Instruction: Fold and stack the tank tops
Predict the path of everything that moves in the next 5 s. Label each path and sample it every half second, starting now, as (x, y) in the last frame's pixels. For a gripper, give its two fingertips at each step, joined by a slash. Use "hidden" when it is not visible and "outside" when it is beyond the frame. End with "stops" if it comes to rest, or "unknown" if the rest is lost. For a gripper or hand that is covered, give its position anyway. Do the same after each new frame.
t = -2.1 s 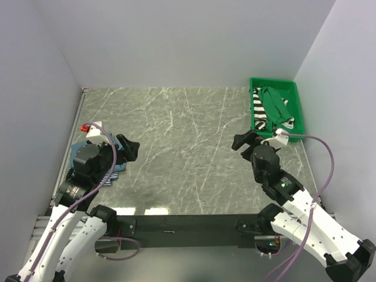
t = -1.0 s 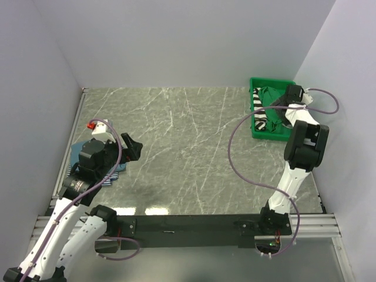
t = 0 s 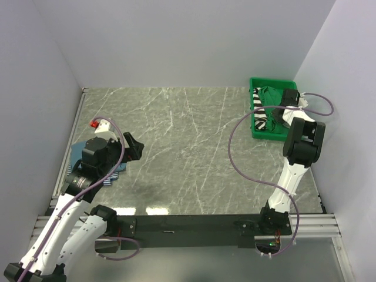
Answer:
green tank top: (274, 108) (273, 101) (268, 89) (224, 78) (194, 125) (197, 126) (196, 126) (188, 123) (173, 116) stops
robot's left gripper: (124, 147)/(143, 144) (124, 147)/(143, 145) (124, 147)/(143, 145) (124, 147)/(143, 145) (124, 147)/(143, 145) (147, 148)/(160, 141) (160, 136)/(169, 129) (155, 109)/(155, 109) (140, 98)/(150, 91) (190, 118)/(198, 114) (186, 125)/(193, 121)
robot's right gripper: (276, 118)/(276, 118) (287, 92)/(287, 92) (270, 36)/(270, 36) (244, 39)/(244, 39) (214, 121)/(225, 125) (222, 125)/(232, 129) (217, 132)/(221, 134) (207, 153)/(207, 153) (217, 130)/(221, 132) (221, 130)/(224, 132) (224, 133)/(227, 135)

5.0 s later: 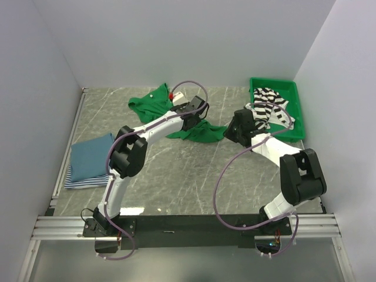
green tank top: (173, 116) (173, 116) (173, 117) (174, 120) (173, 125) (172, 128) (171, 130) (173, 133) stops
robot's left gripper: (186, 125)/(193, 121) (187, 130)/(193, 126) (186, 134)/(186, 134) (178, 139)/(178, 139) (169, 151)/(169, 151) (159, 157)/(160, 156) (153, 155)/(153, 155) (137, 161)/(137, 161) (141, 175)/(147, 170) (141, 175)/(147, 170) (144, 172)/(144, 172)
robot's right gripper: (225, 133)/(227, 135) (226, 135)/(228, 136) (228, 134)/(230, 136) (224, 130)/(230, 133) (220, 135)/(226, 137) (208, 144)/(214, 145) (214, 147)/(214, 147) (223, 141)/(223, 141) (225, 142)/(228, 143) (225, 142)/(229, 143) (222, 147)/(228, 148)

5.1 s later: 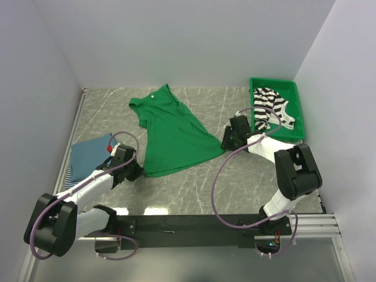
green tank top: (175, 135) (173, 132) (181, 113) (190, 107) (190, 109) (181, 83) (182, 109) (184, 134) (186, 138) stops
robot's left gripper: (144, 172)/(144, 172) (143, 162)/(143, 162) (137, 121)/(137, 121) (105, 64)/(105, 64) (127, 51)/(127, 51) (124, 53)/(124, 53) (140, 150)/(140, 150) (144, 169)/(144, 169) (145, 182)/(148, 178) (137, 140)/(140, 137) (128, 117)/(131, 114)
robot's right gripper: (221, 147)/(227, 148) (224, 147)/(224, 147) (233, 98)/(233, 98) (282, 43)/(282, 43) (245, 38)/(245, 38) (234, 49)/(234, 49) (228, 138)/(228, 138) (235, 161)/(235, 161) (238, 160)/(245, 163) (181, 156)/(186, 156) (140, 172)/(144, 170)

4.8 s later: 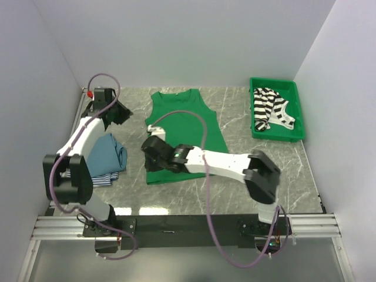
green tank top: (186, 138) (186, 138) (186, 138) (186, 138) (188, 139) (186, 143) (180, 146) (176, 149) (178, 148) stops
robot's left gripper: (129, 116)/(132, 113) (130, 118)/(132, 115) (132, 118)/(134, 116) (134, 123)/(136, 120) (140, 141)/(143, 138) (145, 141)/(148, 138) (146, 138)/(146, 138) (132, 131)/(132, 131) (145, 123)/(145, 123) (160, 125)/(160, 125) (162, 128)/(162, 128)
robot's right gripper: (146, 165)/(150, 165) (140, 174)/(144, 173) (144, 177)/(149, 175) (146, 180)/(148, 179) (162, 190)/(162, 190) (162, 191)/(162, 191) (162, 191)/(162, 191) (139, 191)/(139, 191) (158, 186)/(158, 186) (170, 188)/(170, 188) (175, 191)/(175, 191)

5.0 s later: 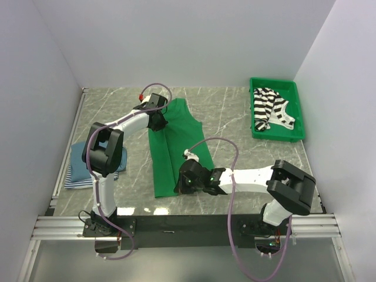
robot's left gripper: (162, 128)/(162, 128) (165, 127)/(165, 127) (165, 128)/(169, 126) (163, 121)/(166, 119) (154, 125)/(155, 124) (149, 116)/(154, 114) (153, 105)/(161, 100) (180, 133)/(188, 130) (187, 157)/(196, 155) (198, 175)/(207, 175) (208, 185)/(215, 185)
robot's right gripper: (175, 191)/(175, 191) (176, 191)/(176, 191) (176, 190)/(181, 190) (180, 176)/(187, 176) (164, 190)/(170, 188) (140, 187)/(147, 184) (182, 128)/(189, 129) (201, 119)/(208, 121) (197, 125)/(203, 127) (200, 127)/(200, 127) (204, 131)/(204, 131)

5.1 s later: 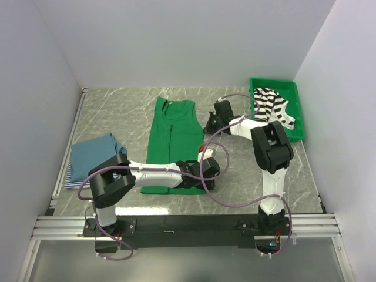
robot's left gripper: (209, 186)/(214, 186) (207, 191)/(213, 192) (204, 188)/(211, 189) (205, 192)/(208, 192) (204, 194)/(204, 194) (194, 189)/(194, 189) (175, 191)/(175, 191) (168, 193)/(168, 193) (166, 194)/(168, 193) (168, 186)/(173, 185) (181, 176)/(181, 176)
robot's right gripper: (205, 131)/(205, 131) (208, 133)/(208, 133) (209, 133)/(209, 133) (209, 133)/(209, 133) (213, 134)/(213, 134) (209, 128)/(209, 128) (188, 126)/(188, 126) (183, 129)/(183, 129) (181, 127)/(181, 127) (179, 124)/(184, 124) (205, 105)/(211, 107)

